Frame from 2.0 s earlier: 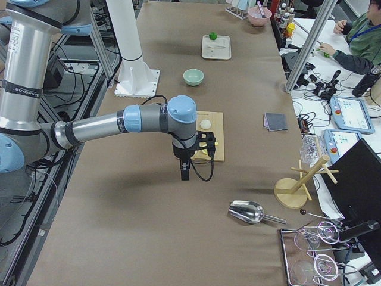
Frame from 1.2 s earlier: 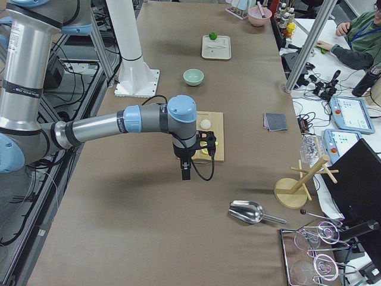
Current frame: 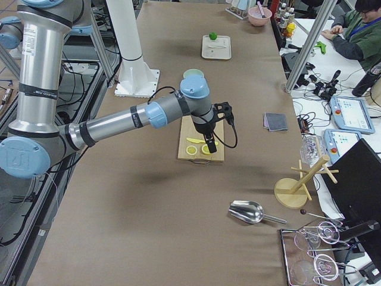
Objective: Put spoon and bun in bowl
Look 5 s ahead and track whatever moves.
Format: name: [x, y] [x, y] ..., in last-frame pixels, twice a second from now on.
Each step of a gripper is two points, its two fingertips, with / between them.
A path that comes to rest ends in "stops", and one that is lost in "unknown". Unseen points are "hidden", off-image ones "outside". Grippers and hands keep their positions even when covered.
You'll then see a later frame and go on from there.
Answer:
robot's left gripper: outside [219, 3]/[217, 6] [220, 18]/[220, 23] [220, 34]/[221, 39] [220, 41]/[221, 45] [220, 45]/[220, 48] [220, 46]/[220, 48] [219, 46]/[219, 48] [220, 46]/[220, 48] [221, 45]/[221, 46] [218, 48]/[219, 48]
robot's right gripper: [208, 134]/[213, 151] [212, 114]/[214, 129] [211, 105]/[211, 119] stops

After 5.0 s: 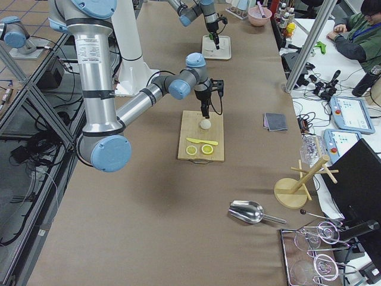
white spoon: [217, 49] [210, 60] [205, 65] hidden hidden [201, 75] stops
white bun: [205, 124] [205, 124] [205, 124] [205, 124] [205, 124] [205, 124] [205, 123] [205, 122] [201, 106] [195, 90] [190, 73]
robot's left gripper: [218, 49]/[218, 49] [211, 61]/[211, 62] [204, 68]/[204, 69] [201, 70]/[201, 70] [204, 56]/[205, 58] [215, 33]/[214, 37] [217, 25]/[215, 29] stops
robot's right gripper: [209, 106]/[208, 118] [208, 105]/[207, 118] [208, 105]/[207, 118] [208, 105]/[207, 118] [208, 105]/[207, 117] [207, 113]/[207, 123] [206, 118]/[206, 127] [205, 120]/[205, 123] [208, 98]/[207, 101] [199, 76]/[198, 77] [190, 70]/[189, 71]

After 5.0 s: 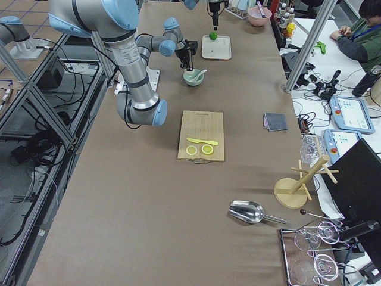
robot's left gripper: [217, 27]/[215, 31] [217, 27]/[215, 31] [217, 24]/[215, 29] [221, 3]/[218, 8] outside outside stops
robot's right gripper: [190, 70]/[189, 71] [193, 60]/[191, 67] [206, 58]/[203, 68] [223, 75]/[224, 86] [231, 109]/[235, 123] [214, 155]/[220, 174] [199, 174]/[202, 194] [191, 181]/[193, 202] [186, 186]/[187, 207] [185, 185]/[186, 206] [184, 187]/[185, 208]

